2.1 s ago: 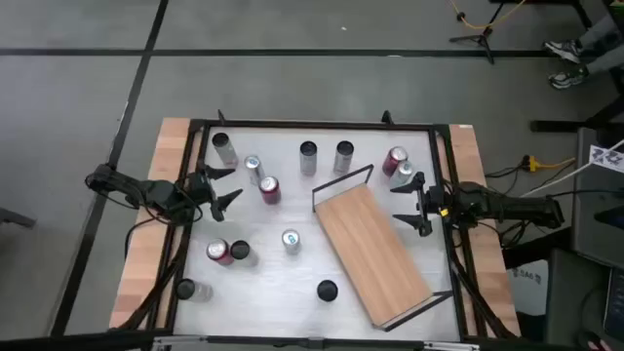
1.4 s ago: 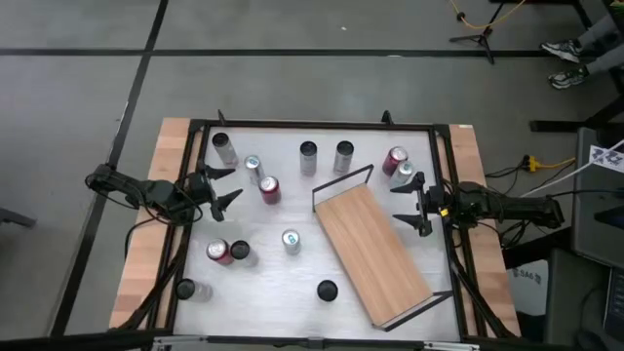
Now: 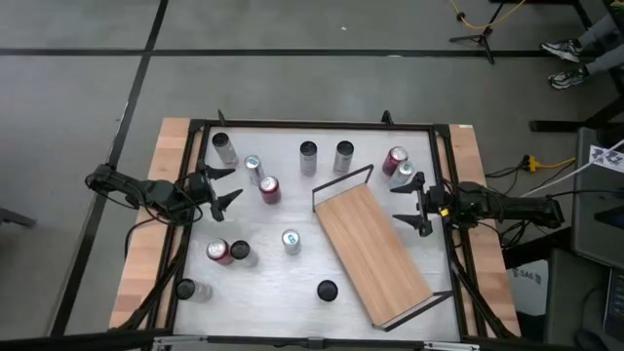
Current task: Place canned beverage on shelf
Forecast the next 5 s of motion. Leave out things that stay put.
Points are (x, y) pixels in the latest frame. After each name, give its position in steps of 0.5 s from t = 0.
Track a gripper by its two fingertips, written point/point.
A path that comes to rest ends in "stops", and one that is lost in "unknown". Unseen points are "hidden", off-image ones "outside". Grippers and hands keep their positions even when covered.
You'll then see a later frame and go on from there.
robot's right gripper: (393, 215)/(390, 192) (394, 215)/(391, 192) (408, 189)/(407, 170) (437, 170)/(432, 150) (432, 151)/(431, 138) (403, 148)/(419, 134) (406, 158)/(427, 149) (397, 166)/(418, 158) (395, 169)/(416, 160) (395, 173)/(413, 161) (395, 174)/(412, 161)

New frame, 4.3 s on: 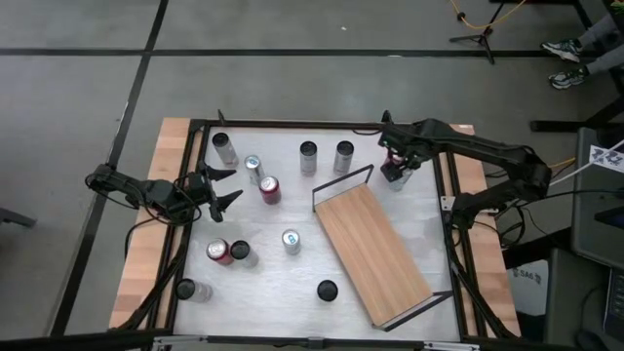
robot's right gripper: (395, 173)/(413, 161) (396, 173)/(413, 160) (395, 177)/(410, 162) (398, 175)/(408, 166) (399, 178)/(412, 174) (398, 179)/(413, 178) (397, 180)/(412, 183) (397, 177)/(411, 184) (395, 165)/(406, 175) stops

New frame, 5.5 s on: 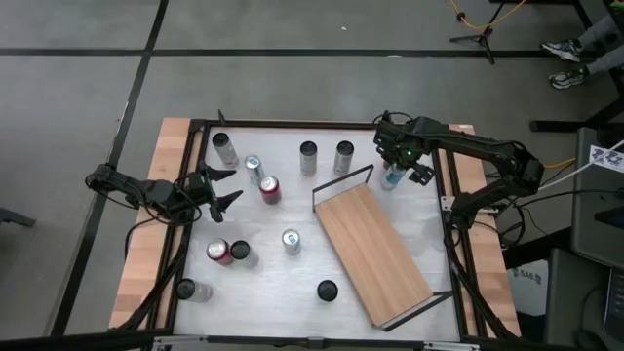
robot's right gripper: (391, 164)/(409, 177) (390, 165)/(411, 177) (385, 166)/(408, 169) (381, 167)/(403, 163) (383, 170)/(404, 163) (382, 172)/(400, 164) (388, 171)/(400, 167) (387, 169)/(401, 171) (387, 168)/(401, 171) stops

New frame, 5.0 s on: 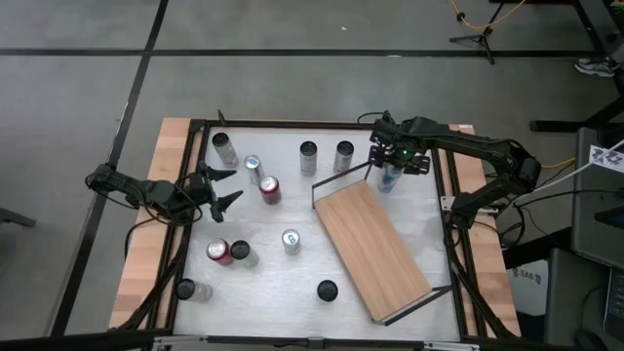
robot's left gripper: (237, 173)/(243, 191) (237, 173)/(243, 192) (237, 172)/(242, 191) (233, 162)/(236, 176) (246, 158)/(253, 170) (280, 150)/(291, 167) (299, 160)/(310, 176) stops
robot's right gripper: (382, 167)/(404, 172) (387, 162)/(408, 167) (390, 159)/(410, 159) (384, 165)/(399, 155) (382, 176)/(391, 161) (393, 171)/(400, 151) (394, 170)/(399, 149) (393, 174)/(398, 154) (390, 181)/(394, 161) stops

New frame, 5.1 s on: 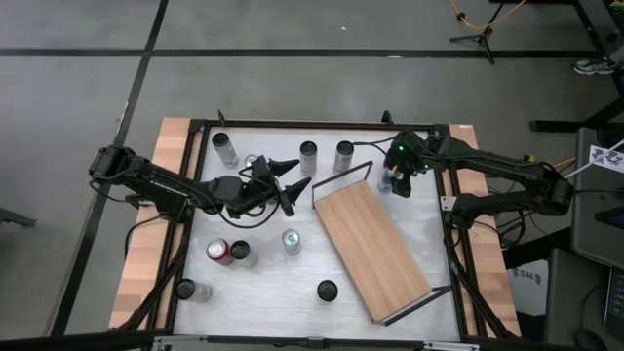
silver and blue can: (389, 177) (391, 175) (394, 172) (374, 184) (367, 184) stops
robot's left gripper: (300, 161)/(311, 178) (300, 161)/(311, 178) (300, 161)/(311, 178) (300, 161)/(311, 178) (300, 161)/(311, 178) (300, 161)/(311, 178) (300, 161)/(311, 178) (300, 161)/(311, 178) (303, 162)/(313, 179) (310, 167)/(320, 188) (294, 207)/(300, 229)
robot's right gripper: (389, 181)/(393, 164) (392, 176)/(395, 164) (393, 171)/(396, 158) (375, 184)/(376, 170) (366, 186)/(367, 172) (363, 185)/(365, 171) (363, 185)/(365, 171) (363, 188)/(365, 169) (365, 186)/(367, 166) (375, 182)/(377, 161) (372, 182)/(374, 161)

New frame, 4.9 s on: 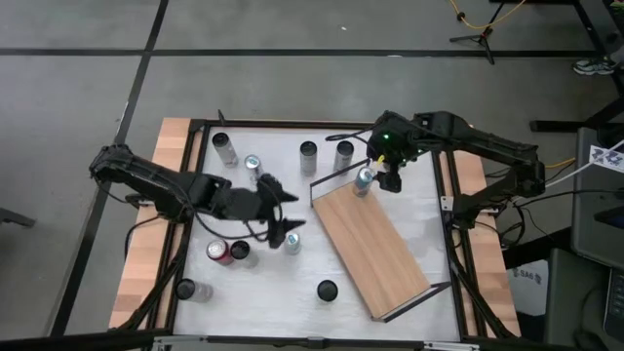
silver and blue can: (292, 242) (292, 242) (292, 242) (292, 242) (293, 243) (295, 242) (300, 242) (304, 241) (302, 240) (295, 243) (295, 243)
robot's left gripper: (298, 201)/(305, 223) (294, 220)/(299, 243) (293, 225)/(300, 246) (288, 225)/(298, 244) (288, 228)/(299, 247) (290, 231)/(297, 245) (296, 231)/(300, 244) (310, 233)/(307, 247) (312, 234)/(301, 246) (305, 243)/(293, 254) (306, 240)/(294, 253)

